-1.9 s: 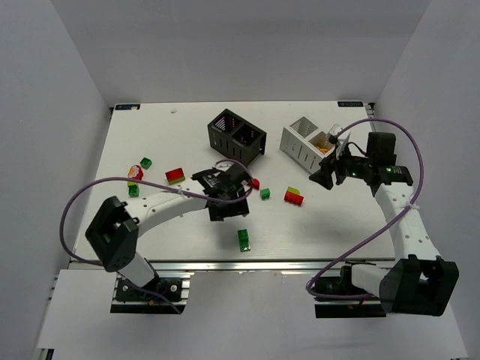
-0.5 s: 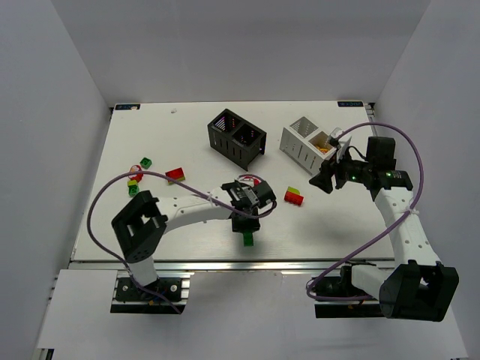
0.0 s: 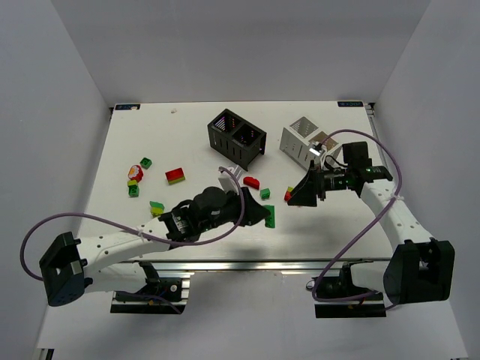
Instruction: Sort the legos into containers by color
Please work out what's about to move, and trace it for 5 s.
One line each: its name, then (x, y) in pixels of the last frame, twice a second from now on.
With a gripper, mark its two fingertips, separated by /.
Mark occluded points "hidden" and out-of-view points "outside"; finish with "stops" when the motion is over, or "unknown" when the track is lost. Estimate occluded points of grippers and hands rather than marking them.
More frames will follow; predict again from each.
long green lego piece: (270, 217) (281, 209) (283, 202) (279, 199) (288, 169) (302, 134) (305, 119) hidden hidden hidden hidden
square green lego brick: (267, 211) (275, 202) (276, 197) (272, 196) (252, 188) (246, 191) (244, 191) (243, 191) (243, 192) (244, 193) (262, 173)
robot's left gripper: (263, 210)/(270, 212) (274, 201)/(278, 205) (275, 196)/(280, 200) (270, 194)/(275, 198) (249, 186)/(254, 189) (244, 191)/(250, 193) (241, 190)/(247, 193) (240, 190)/(246, 192) (240, 191)/(246, 193) (241, 193)/(248, 194) (259, 174)/(266, 175)
robot's right gripper: (287, 202)/(289, 194) (283, 208)/(278, 198) (282, 213)/(275, 202) (279, 209)/(276, 205) (287, 182)/(288, 175) (301, 140)/(307, 135) (303, 125)/(309, 121) (303, 125)/(309, 121) (301, 127)/(312, 120) (305, 126)/(322, 110) (309, 150)/(310, 149)

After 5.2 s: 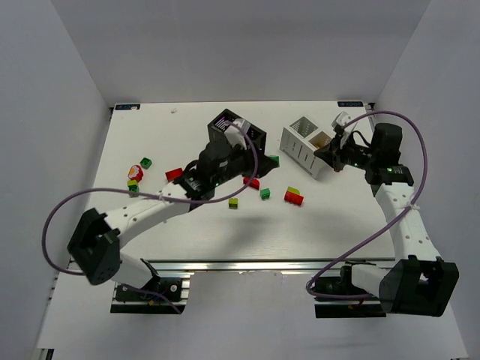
square green lego brick: (273, 161) (291, 144) (296, 130) (297, 123) (296, 122) (299, 122) (300, 124) hidden hidden hidden hidden
robot's left gripper: (270, 161)/(277, 162) (288, 138)/(294, 139) (294, 132)/(300, 132) (294, 122)/(301, 123) (293, 121)/(301, 121) (295, 122)/(302, 122) (296, 122)/(305, 122) (297, 121)/(303, 121) (242, 139)/(256, 139) (199, 205)/(211, 201) (192, 197)/(211, 189)
robot's right gripper: (314, 152)/(314, 152) (319, 156)/(319, 156) (320, 157)/(320, 157) (321, 157)/(321, 157) (322, 158)/(322, 158) (321, 159)/(321, 159) (320, 160)/(320, 160) (316, 165)/(320, 160) (299, 207)/(302, 185) (299, 202)/(307, 183) (297, 196)/(305, 179)

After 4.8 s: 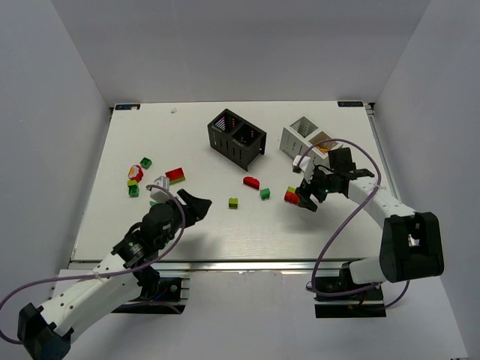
robot's left gripper: (198, 206)/(210, 201) (181, 188)/(200, 176) (156, 188)/(168, 169) (156, 181)/(167, 163) (159, 187)/(170, 168) (161, 183)/(170, 164) (166, 180)/(173, 162) (169, 181)/(176, 163) (169, 177)/(176, 166) (166, 186)/(179, 175) (162, 195)/(175, 183)
robot's right gripper: (298, 204)/(306, 187) (292, 188)/(301, 170) (289, 180)/(297, 161) (293, 158)/(304, 143) (290, 167)/(301, 147) (290, 175)/(299, 154) (292, 176)/(301, 155) (316, 145)/(332, 132) (301, 182)/(306, 163) (270, 200)/(275, 180) (269, 199)/(266, 178)

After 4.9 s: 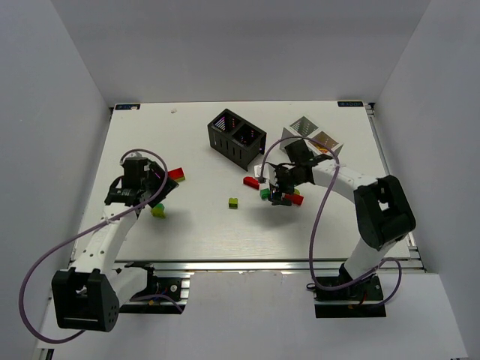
robot's left gripper: (164, 195)/(177, 184) (161, 196)/(173, 184) (160, 200)/(172, 188) (160, 199)/(173, 187) (162, 199)/(174, 187) (162, 200)/(174, 188) (162, 201)/(177, 184) (164, 182)/(173, 166) (146, 182)/(158, 165) (141, 202)/(164, 191) (147, 203)/(170, 200)
robot's right gripper: (272, 204)/(269, 183) (266, 197)/(263, 180) (266, 198)/(265, 192) (281, 122)/(285, 117) (303, 118)/(309, 117) (298, 122)/(311, 118) (300, 126)/(312, 116) (295, 162)/(297, 156) (295, 176)/(297, 167) stops

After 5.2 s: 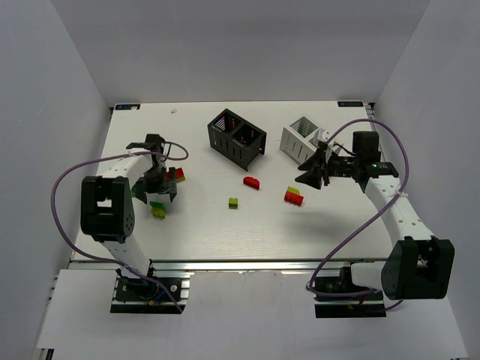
green and lime lego stack: (157, 209) (157, 209) (157, 209) (158, 212) (158, 220) (158, 220) (158, 220) (159, 220) (178, 208) (215, 183) (237, 186)
robot's left gripper: (147, 202)/(170, 201) (147, 205)/(169, 206) (149, 208)/(168, 208) (153, 208)/(165, 208) (153, 203)/(167, 201) (155, 209)/(173, 207) (151, 218)/(171, 205) (154, 223)/(169, 207) (167, 214)/(175, 204) (221, 186)/(226, 177) (241, 193)/(248, 192)
robot's right gripper: (295, 178)/(298, 168) (295, 178)/(298, 168) (296, 178)/(299, 168) (296, 178)/(299, 168) (296, 180)/(299, 170) (296, 181)/(299, 171) (296, 184)/(299, 173) (296, 185)/(299, 174) (293, 186)/(295, 178) (260, 198)/(264, 189) (254, 170)/(260, 158)

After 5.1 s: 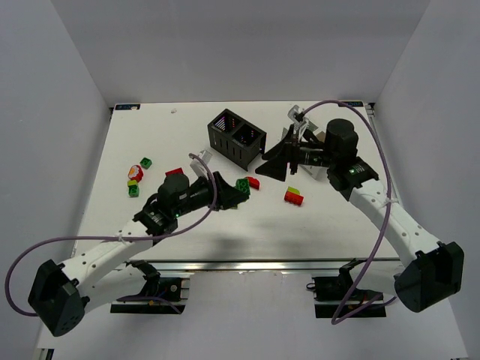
green and lime lego stack: (241, 187) (246, 195) (252, 196) (254, 197) (255, 196) (255, 196) (259, 191) (261, 192) (261, 194) stops
robot's left gripper: (241, 194)/(248, 195) (249, 203)/(259, 210) (246, 197)/(257, 203) (249, 196)/(260, 203) (250, 196)/(261, 203) (249, 196)/(261, 202) (234, 189)/(255, 200) (231, 191)/(249, 195) (250, 192)/(260, 201) (254, 194)/(262, 203) (257, 194)/(259, 197)
robot's right gripper: (255, 169)/(261, 157) (254, 174)/(266, 168) (257, 191)/(271, 187) (254, 190)/(264, 187) (253, 192)/(259, 190) (253, 192)/(258, 190) (259, 186)/(264, 184) (264, 189)/(265, 184) (266, 191)/(264, 186) stops

